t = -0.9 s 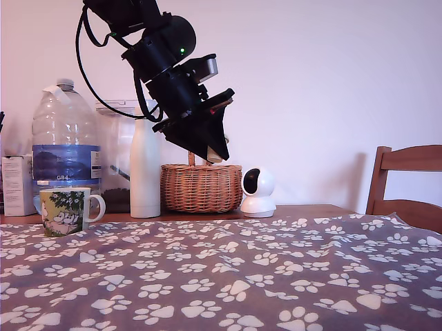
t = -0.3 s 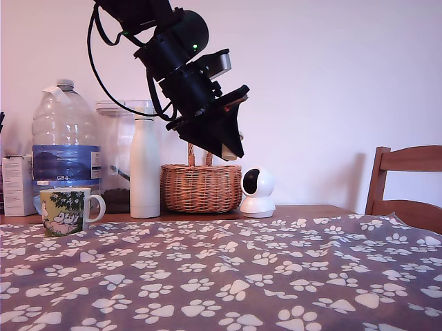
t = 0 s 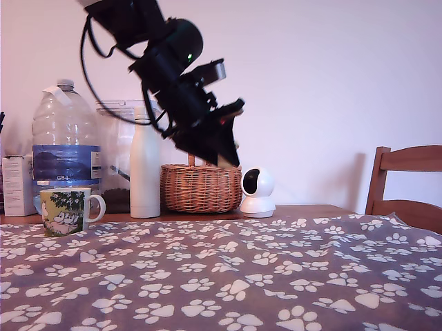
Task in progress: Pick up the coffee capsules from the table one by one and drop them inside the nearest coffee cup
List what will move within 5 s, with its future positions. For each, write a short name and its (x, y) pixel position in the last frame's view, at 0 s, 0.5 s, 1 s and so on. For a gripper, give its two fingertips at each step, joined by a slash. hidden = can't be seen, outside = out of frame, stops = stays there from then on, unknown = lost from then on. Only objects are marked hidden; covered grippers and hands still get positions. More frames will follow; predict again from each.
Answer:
beige coffee capsule: (227, 155) (209, 143) (172, 132) (114, 122) (59, 123) (23, 131) hidden (9, 139) (29, 133) (47, 136) (58, 153)
gripper: (226, 167)/(237, 165) (213, 139)/(224, 137) (179, 149)/(192, 146) (110, 138)/(124, 135) (59, 138)/(74, 136) (21, 139)/(38, 138) outside/(2, 151) outside/(14, 145) (27, 141)/(42, 138) (44, 148)/(57, 146) (57, 164)/(70, 163)

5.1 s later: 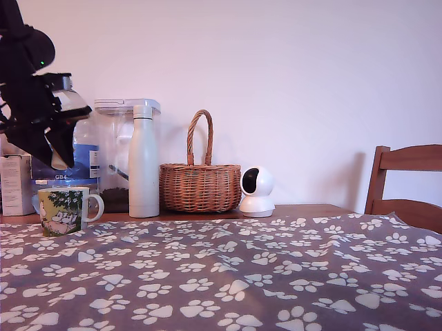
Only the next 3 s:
gripper: (58, 168)/(71, 166) (59, 178)/(71, 177) (59, 189)/(73, 187) (50, 186)/(84, 184) (63, 179)/(79, 178) (57, 110)/(57, 110) (34, 76)/(34, 76)

